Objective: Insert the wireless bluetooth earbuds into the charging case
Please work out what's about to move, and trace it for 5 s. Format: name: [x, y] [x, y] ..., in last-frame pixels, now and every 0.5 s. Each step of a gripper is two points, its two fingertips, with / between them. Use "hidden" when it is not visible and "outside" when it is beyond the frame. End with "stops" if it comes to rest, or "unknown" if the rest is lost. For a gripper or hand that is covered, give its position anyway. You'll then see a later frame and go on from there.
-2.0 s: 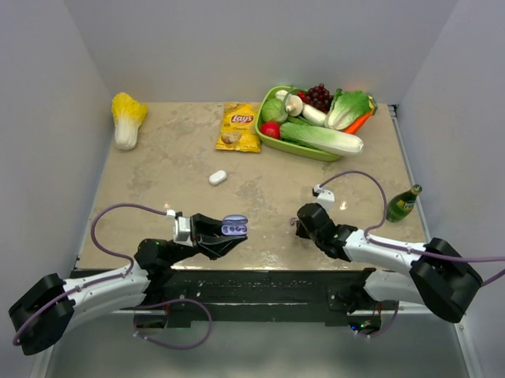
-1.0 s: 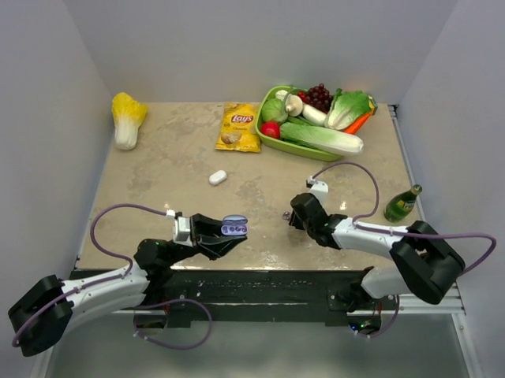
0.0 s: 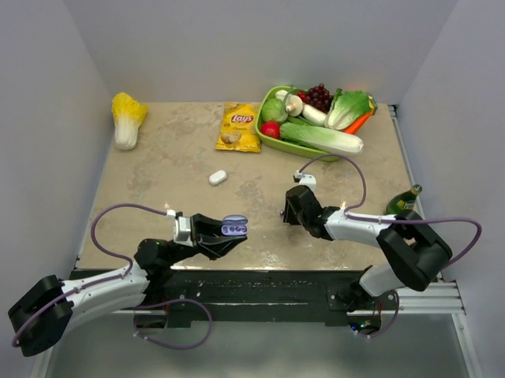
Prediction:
small purple earbud: [282, 213] hidden hidden hidden hidden hidden hidden hidden [282, 224] [282, 224] hidden
robot's right gripper: [285, 213]/[292, 213] [284, 202]/[292, 202] [280, 220]/[282, 220] [283, 221]/[283, 221] [278, 215]/[278, 215] [274, 208]/[282, 206] [275, 213]/[283, 211] [276, 213]/[284, 211] [277, 213]/[285, 211] [274, 214]/[284, 211] [273, 224]/[282, 221]

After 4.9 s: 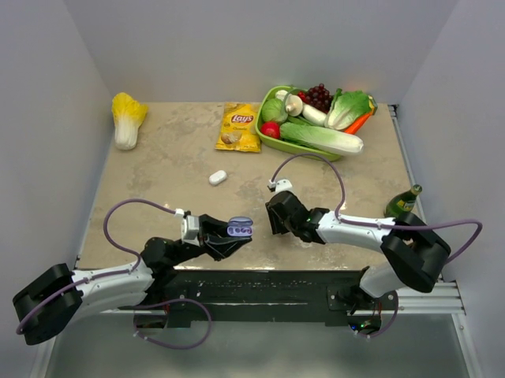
robot's right gripper: [272, 223]/[282, 219] [273, 227]/[283, 223] [274, 226]/[283, 222] [272, 224]/[282, 220] [273, 217]/[277, 216] [272, 220]/[280, 217] [272, 218]/[279, 216] [274, 219]/[279, 217] [275, 219]/[277, 218] [276, 217]/[278, 216] [272, 207]/[274, 207]

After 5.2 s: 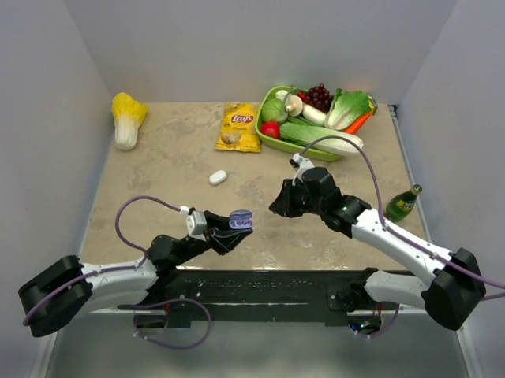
purple charging case: [241, 220] [248, 235] [258, 235] [268, 226] [271, 221] [272, 219] stops
robot's left gripper: [248, 220]/[252, 229] [250, 242]/[254, 248] [261, 237]/[264, 244] [274, 225]/[276, 234] [279, 219]/[281, 228] [278, 218]/[281, 227] stops
robot's right gripper: [271, 207]/[273, 207] [276, 210]/[278, 210] [272, 216]/[274, 215] [266, 221]/[268, 220] [269, 215]/[270, 214] [266, 214]/[268, 214] stops

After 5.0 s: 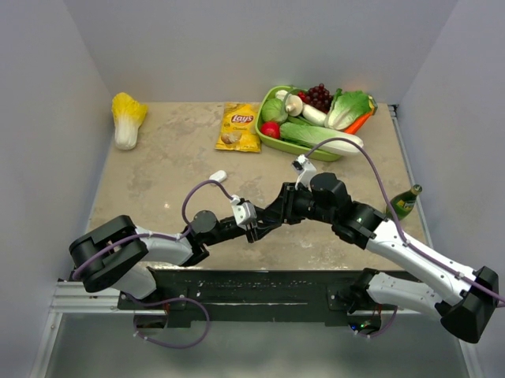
purple charging case: [271, 217] [271, 216] [271, 214] [271, 206] [271, 196] [271, 194] [271, 193] [272, 192] [272, 190] stops
robot's left gripper: [278, 215]/[282, 223] [278, 215]/[281, 223] [278, 215]/[281, 223] [281, 205]/[285, 213] [281, 193]/[286, 201] [282, 192]/[287, 199] [282, 190]/[286, 198] [282, 189]/[287, 196] stops
robot's right gripper: [263, 212]/[268, 211] [266, 211]/[271, 211] [266, 211]/[271, 210] [265, 200]/[271, 199] [262, 188]/[269, 187] [263, 186]/[270, 185] [263, 185]/[270, 183] [264, 183]/[272, 182] [266, 180]/[274, 179] stops

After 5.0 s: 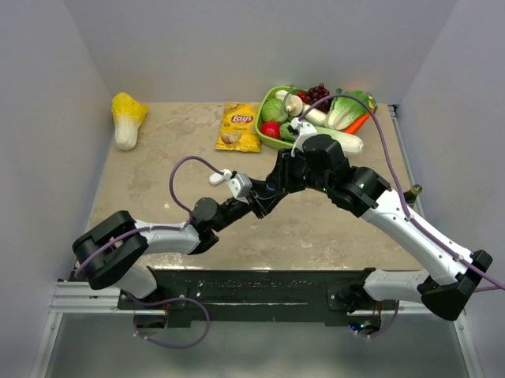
purple charging case: [272, 187] [277, 189] [279, 192] [267, 192] [261, 197] [261, 200] [261, 201] [260, 201] [261, 203] [261, 211] [262, 223]
small purple earbud: hidden hidden hidden hidden [264, 196] [257, 200] [256, 200] [255, 201] [256, 202] [257, 202] [259, 211]
robot's left gripper: [283, 185]/[288, 192] [283, 184]/[288, 192] [289, 194]/[293, 202] [271, 193]/[274, 199] [270, 205]/[271, 211] [270, 207]/[271, 212] [270, 208]/[271, 213] [270, 208]/[270, 214] [270, 209]/[270, 215] [270, 218]/[270, 225] [269, 228]/[268, 237]
robot's right gripper: [268, 178]/[276, 176] [268, 176]/[277, 174] [272, 156]/[281, 154] [286, 164]/[295, 160] [266, 197]/[273, 189] [261, 199]/[267, 193] [259, 200]/[264, 194] [259, 204]/[264, 198] [259, 202]/[261, 200] [261, 201]/[261, 201] [263, 212]/[264, 212]

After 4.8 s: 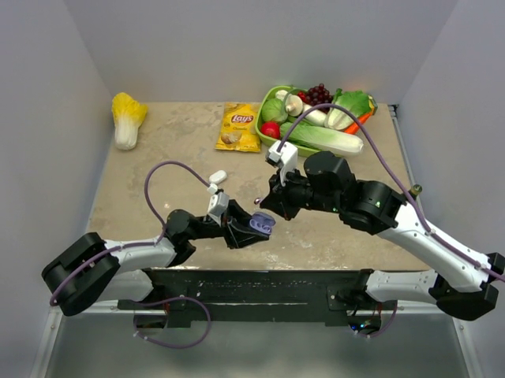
purple charging case: [262, 223] [261, 224] [263, 225] [264, 226] [263, 223] [264, 222] [266, 225] [266, 224] [272, 203] [262, 190] [257, 190]
small purple earbud: [257, 201] [262, 223] [260, 225] [260, 225] [259, 224] [259, 225] [260, 226] [260, 228] hidden hidden hidden
robot's left gripper: [269, 227]/[269, 236] [269, 227]/[269, 236] [271, 228]/[270, 237] [272, 230]/[271, 239] [272, 229]/[271, 238] [272, 226]/[272, 235] [272, 228]/[272, 237] [272, 230]/[272, 239] [271, 215]/[273, 224] [265, 194]/[270, 196] [259, 193]/[264, 193]
robot's right gripper: [262, 202]/[262, 202] [265, 221]/[265, 221] [262, 227]/[262, 227] [262, 222]/[262, 222] [262, 224]/[262, 224] [270, 211]/[277, 202] [269, 206]/[272, 203] [262, 214]/[265, 211] [280, 207]/[288, 202] [291, 209]/[306, 205] [288, 213]/[305, 210]

